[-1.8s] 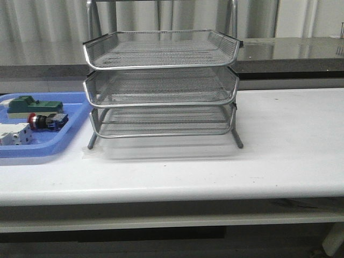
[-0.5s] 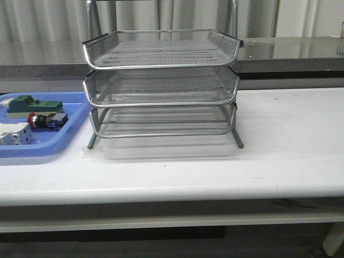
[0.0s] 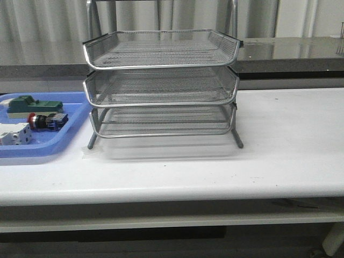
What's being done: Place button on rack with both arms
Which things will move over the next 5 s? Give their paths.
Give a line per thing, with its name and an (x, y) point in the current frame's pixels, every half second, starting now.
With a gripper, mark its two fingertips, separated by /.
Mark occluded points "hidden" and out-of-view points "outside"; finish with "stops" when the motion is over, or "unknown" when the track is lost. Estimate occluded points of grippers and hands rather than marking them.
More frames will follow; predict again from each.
silver wire mesh tray: (161, 87) (161, 87) (161, 87) (161, 87) (161, 87) (161, 88) (160, 90) (159, 92) (159, 96) (159, 101) (159, 103)
robot's right gripper: outside outside (302, 72)/(323, 85) (252, 63)/(270, 82) (232, 80)/(247, 99) (222, 83)/(235, 100) (226, 91)/(229, 95) (231, 106)/(234, 110) (242, 110)/(245, 114) (237, 105)/(247, 116) (234, 111)/(253, 130)

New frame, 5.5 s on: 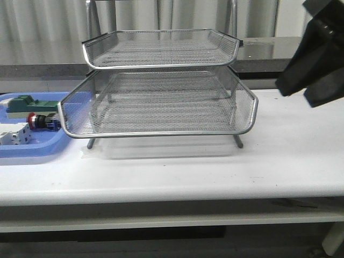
robot's left gripper: outside outside outside outside outside outside outside outside outside outside/(5, 57) (27, 72)/(42, 83)
robot's right gripper: (283, 83)/(307, 96) outside outside stops

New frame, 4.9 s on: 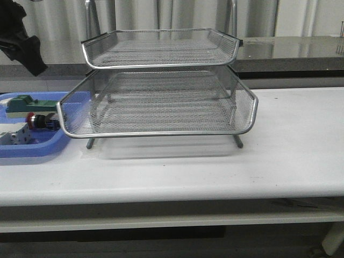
red push button switch: (48, 121) (48, 121) (48, 121) (48, 121) (48, 121) (44, 100) (31, 47) (35, 6) (95, 24) (155, 86) (163, 94)
robot's left gripper: (23, 67)/(39, 78) (36, 101)/(48, 113) (42, 117)/(52, 130) (48, 119)/(58, 132) (51, 126)/(58, 136) (51, 108)/(55, 113) (31, 52)/(38, 57) (26, 8)/(33, 13) (109, 32)/(114, 38) (161, 98)/(166, 106) (168, 92)/(174, 102)

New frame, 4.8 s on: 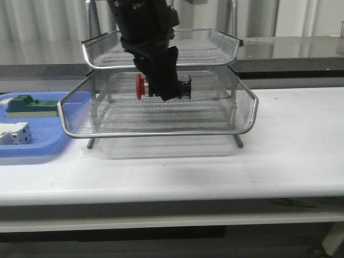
red push button switch: (163, 87) (163, 106) stops
robot's left gripper: (168, 92)/(173, 101) (168, 99)/(177, 114) (162, 71)/(175, 84) (74, 4)/(91, 9) outside outside outside outside stops
robot's right gripper: outside outside outside outside outside outside outside outside outside outside (268, 133)/(268, 133)

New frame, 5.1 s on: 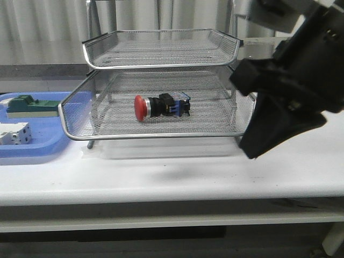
red push button switch: (162, 106) (162, 106) (162, 103) (163, 93) (164, 85) stops
silver wire mesh tray: (159, 104) (159, 104) (160, 101) (161, 93) (162, 87) stops
robot's right gripper: (249, 147)/(249, 147) (185, 171)/(185, 171) (182, 160)/(182, 160) (194, 125)/(194, 125) (207, 123)/(207, 123) (263, 80)/(263, 80) outside outside stops

